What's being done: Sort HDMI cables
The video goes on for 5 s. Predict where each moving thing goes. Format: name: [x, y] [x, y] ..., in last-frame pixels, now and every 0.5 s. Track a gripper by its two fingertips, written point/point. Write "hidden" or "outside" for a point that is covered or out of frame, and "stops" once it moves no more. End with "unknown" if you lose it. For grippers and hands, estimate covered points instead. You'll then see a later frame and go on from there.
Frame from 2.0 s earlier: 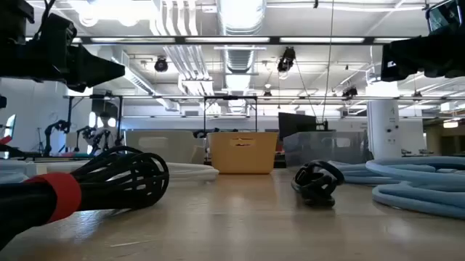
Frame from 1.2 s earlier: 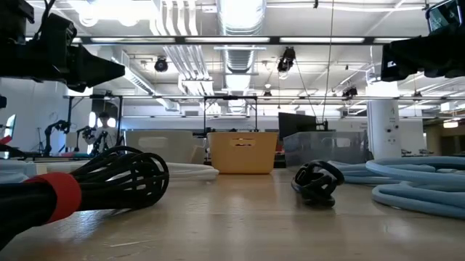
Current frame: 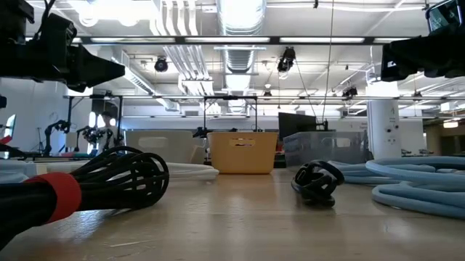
robot's left gripper: [124, 80]/[123, 77] [124, 80]/[123, 77] [124, 80]/[123, 77] [124, 80]/[123, 77] [124, 80]/[123, 77] [124, 80]/[123, 78] [124, 76]/[124, 73] [125, 77]/[125, 73] [118, 87]/[116, 81] [93, 137]/[94, 133] [68, 167]/[69, 170]
robot's right gripper: [389, 48]/[384, 50] [389, 48]/[384, 50] [389, 48]/[384, 50] [389, 48]/[384, 50] [389, 48]/[384, 50] [389, 48]/[384, 50] [392, 7]/[387, 9] outside [357, 4]/[354, 10] [301, 28]/[300, 36] [271, 41]/[272, 47]

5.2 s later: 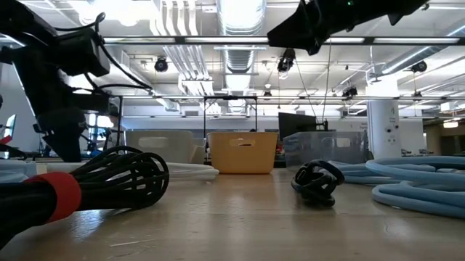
white coiled cable: [84, 171] [98, 152] [151, 93] [164, 119] [151, 142] stops
white coiled cable: [173, 172] [230, 170] [230, 170] [230, 170] [230, 170] [230, 170] [230, 170] [241, 170] [254, 169] [262, 169] [263, 168]
robot's left gripper: [69, 173]/[70, 175] [95, 142]/[95, 142] [148, 71]/[148, 71] [151, 114]/[151, 114] [144, 128]/[147, 133] [148, 109]/[152, 115] [160, 101]/[164, 104] stops
robot's right gripper: [266, 39]/[267, 45] [266, 42]/[267, 47] [266, 42]/[267, 47] [266, 42]/[267, 47] [266, 42]/[267, 47] [266, 46]/[266, 51] [253, 98]/[256, 104] [242, 166]/[251, 168] [254, 162]/[262, 161] [253, 165]/[259, 166] [262, 182]/[264, 182]

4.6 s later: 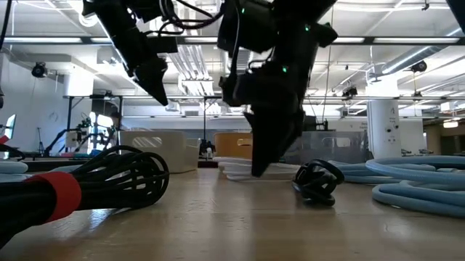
white coiled cable: [262, 169] [264, 167] [247, 128] [237, 112] [228, 119] [220, 125] [206, 106] [172, 69] [159, 112] [150, 137] [150, 137]
robot's left gripper: [161, 101]/[164, 104] [164, 105]/[165, 105] [193, 71]/[180, 66] [201, 101]/[188, 100] [202, 106]/[193, 108] [191, 112]/[189, 112] [180, 80]/[178, 80] [158, 64]/[158, 65] [149, 117]/[147, 118] [147, 134]/[142, 137] [156, 108]/[148, 115]
robot's right gripper: [257, 179]/[263, 178] [263, 174]/[263, 174] [241, 108]/[241, 110] [229, 94]/[229, 97] [227, 92]/[227, 95] [230, 91]/[232, 100] [263, 69]/[261, 77] [278, 107]/[278, 113] [267, 103]/[266, 109] [268, 107]/[266, 111] [251, 90]/[249, 96]

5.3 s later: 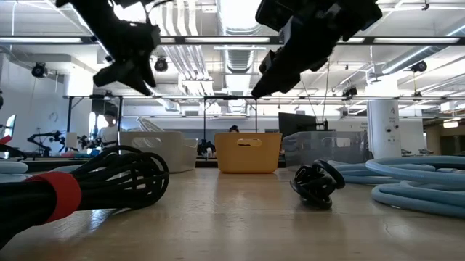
small black cable bundle: [317, 184] [317, 184] [291, 159] [265, 133] [243, 106] [248, 118] [246, 128] [247, 145] [246, 150] stops
robot's left gripper: [152, 85]/[147, 92] [150, 80]/[146, 87] [150, 81]/[146, 87] [150, 82]/[146, 88] [151, 83]/[147, 88] [151, 84]/[148, 88] [150, 85]/[147, 89] [143, 97]/[139, 103] [143, 102]/[138, 108] [142, 105]/[135, 103] [143, 104]/[138, 101]
robot's right gripper: [264, 85]/[255, 96] [311, 153]/[285, 152] [321, 200]/[293, 193] [269, 155]/[264, 155] [252, 107]/[250, 104] [254, 122]/[255, 121] [247, 140]/[250, 140] [242, 153]/[247, 152] [229, 116]/[234, 116] [202, 77]/[197, 78] [166, 31]/[149, 45]

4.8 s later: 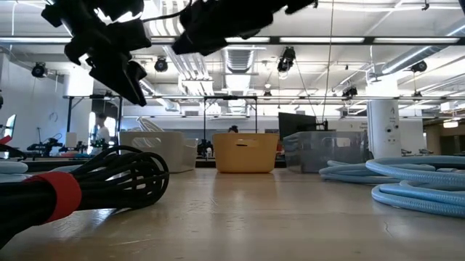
black cable bundle with red strap: [76, 194] [76, 194] [76, 194] [80, 193] [88, 186] [166, 133] [216, 104] [239, 122] [248, 137] hidden hidden
robot's left gripper: [142, 104]/[136, 102] [143, 104]/[138, 101] [144, 103]/[138, 101] [145, 103]/[139, 100] [146, 102]/[139, 101] [146, 102]/[139, 101] [145, 103]/[140, 100] [136, 115]/[133, 112] [135, 120]/[131, 118] [135, 120]/[130, 118] [97, 110]/[83, 101]
robot's right gripper: [190, 35]/[175, 46] [135, 46]/[113, 66] [115, 91]/[87, 105] [141, 191]/[111, 188] [144, 192]/[142, 192] [230, 122]/[229, 123] [250, 89]/[250, 89] [262, 126]/[263, 126] [264, 132]/[265, 132] [254, 128]/[259, 129] [240, 120]/[246, 121]

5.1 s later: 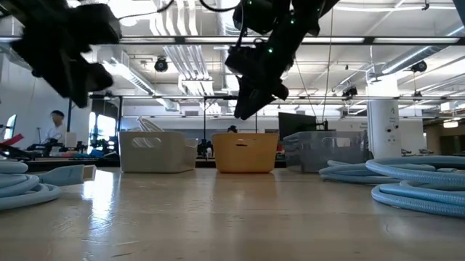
loosely coiled black cable: hidden hidden hidden hidden hidden [22, 117] [88, 83] [123, 55] [122, 50] stops
light blue braided cable: [25, 185] [25, 185] [25, 185] [25, 185] [26, 185] [36, 184] stops
robot's left gripper: [80, 103]/[65, 94] outside outside outside outside outside [115, 58]/[115, 58] [143, 21]/[143, 21] [149, 25]/[149, 25] [152, 33]/[152, 33] [151, 36]/[151, 36]
robot's right gripper: [237, 117]/[242, 119] [233, 113]/[237, 114] [216, 100]/[221, 102] [209, 93]/[213, 95] [205, 90]/[210, 92] [188, 72]/[193, 76] [158, 77]/[166, 85] [134, 63]/[143, 71] [130, 43]/[138, 53] [132, 44]/[133, 44] [134, 53]/[134, 53]

